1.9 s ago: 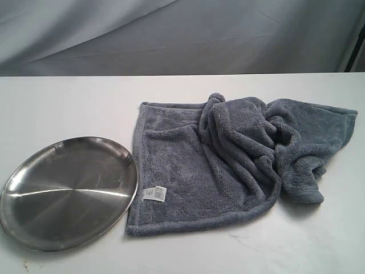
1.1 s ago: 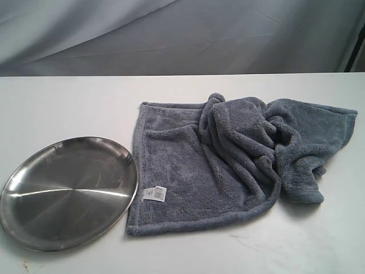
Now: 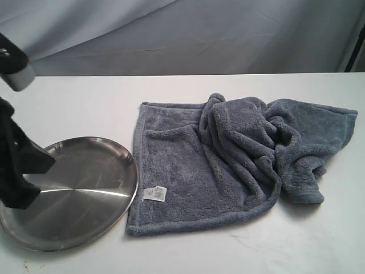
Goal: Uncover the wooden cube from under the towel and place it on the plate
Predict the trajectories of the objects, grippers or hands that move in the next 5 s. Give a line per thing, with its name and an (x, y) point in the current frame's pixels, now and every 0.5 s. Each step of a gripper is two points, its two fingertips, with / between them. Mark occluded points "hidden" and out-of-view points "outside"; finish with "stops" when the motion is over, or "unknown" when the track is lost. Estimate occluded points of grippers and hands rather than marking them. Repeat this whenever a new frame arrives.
grey-blue towel: (234, 160) (234, 160) (234, 160) (234, 160) (234, 160) (234, 160) (234, 161) (242, 159) stops
robot's left gripper: (47, 165)/(48, 165) (125, 159)/(125, 159) (162, 127)/(176, 135) (193, 124)/(228, 137) (211, 136)/(245, 146) (205, 168)/(235, 179) (209, 175)/(221, 180) (227, 146)/(228, 146) (199, 152)/(238, 169) (214, 118)/(246, 138) (284, 134)/(285, 134)

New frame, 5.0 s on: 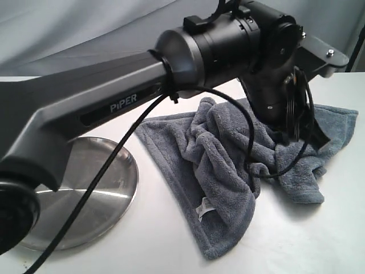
grey-blue towel: (244, 160) (244, 160) (244, 160) (244, 160) (244, 160) (244, 160) (244, 160) (244, 160) (244, 159) (249, 145) (267, 103)
robot's left gripper: (286, 130)/(286, 130) (211, 90)/(211, 90) (187, 96)/(187, 96) (213, 136)/(213, 136) (279, 159)/(279, 159) (209, 101)/(209, 101) (208, 126)/(209, 127) (202, 138)/(234, 150) (216, 166)/(235, 172) (235, 123)/(238, 123) (251, 1)/(255, 2)

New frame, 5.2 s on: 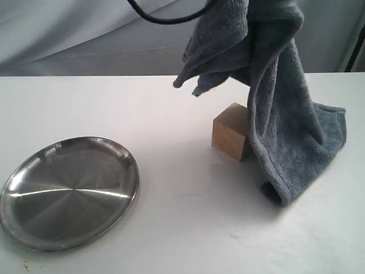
grey-blue towel: (273, 88) (299, 91) (275, 195) (279, 207) (275, 208) (272, 208) stops
robot's left gripper: outside outside (309, 148)/(313, 151) (258, 269)/(261, 273) outside (183, 232)/(218, 271) (217, 145)/(255, 174) (220, 141)/(254, 167) (215, 159)/(246, 182) (223, 169)/(236, 179) (232, 165)/(232, 166)

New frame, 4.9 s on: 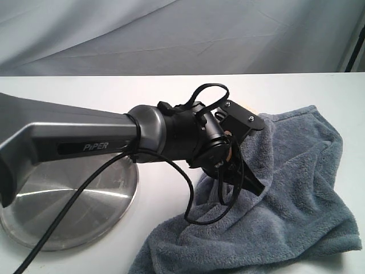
grey-blue towel: (270, 208) (269, 204) (266, 211) (263, 215) (261, 216) stops
robot's left gripper: (230, 171)/(231, 171) (246, 134)/(247, 134) (299, 201)/(299, 202) (274, 252)/(275, 253) (230, 209)/(272, 267) (225, 125)/(284, 159) (218, 84)/(263, 102) (224, 102)/(259, 128) (222, 113)/(255, 139) (227, 121)/(260, 147) (228, 123)/(258, 146)

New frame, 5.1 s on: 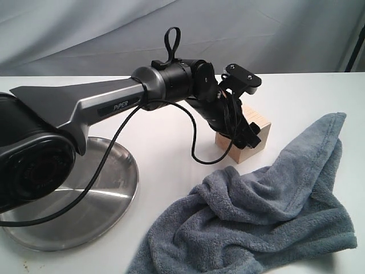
wooden cube: (243, 134) (243, 134) (247, 106) (207, 79) (151, 65) (94, 73) (35, 97) (30, 133) (38, 147) (58, 146) (61, 160)
robot's left gripper: (230, 124)/(256, 145) (230, 124)/(256, 144) (234, 96)/(262, 118) (197, 66)/(224, 87) (142, 46)/(172, 63) (48, 52)/(84, 67) outside/(38, 92) outside/(45, 135) (3, 136)/(48, 140) (38, 145)/(79, 152) (26, 156)/(68, 158)

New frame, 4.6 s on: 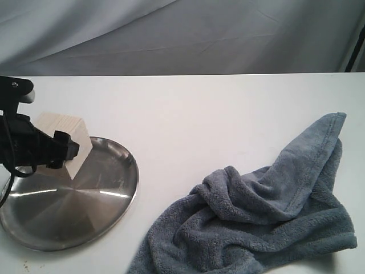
wooden cube: (61, 146) (61, 163) (60, 176) stops
robot's left gripper: (38, 141)/(79, 148) (26, 156)/(68, 158) (42, 176)/(82, 181) (42, 174)/(82, 179) (40, 171)/(85, 177) (39, 151)/(85, 150) (2, 90)/(51, 87) outside outside outside outside

